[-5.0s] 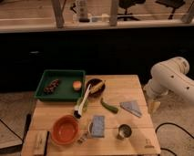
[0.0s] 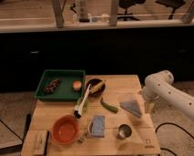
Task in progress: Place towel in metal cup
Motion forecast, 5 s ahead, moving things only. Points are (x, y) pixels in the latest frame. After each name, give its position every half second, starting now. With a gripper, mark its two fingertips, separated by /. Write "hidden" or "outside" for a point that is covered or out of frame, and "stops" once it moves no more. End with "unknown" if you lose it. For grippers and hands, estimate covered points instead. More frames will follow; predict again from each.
robot's right gripper: (147, 114)/(139, 95) (146, 116)/(138, 98) (145, 118)/(137, 101) (144, 120)/(136, 103) (144, 122)/(136, 104) (145, 123)/(137, 106) (144, 124)/(136, 106) stops

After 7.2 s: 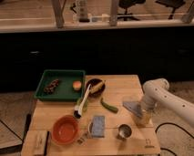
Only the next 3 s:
gray folded towel: (134, 108) (135, 108) (134, 110) (134, 110) (133, 110) (134, 112) (134, 114)
robot's right gripper: (146, 125)/(140, 107) (146, 125)/(140, 107) (145, 126)/(139, 108) (144, 125)/(138, 107) (142, 122)/(137, 110) (140, 116)/(139, 114) (141, 116)/(140, 115)

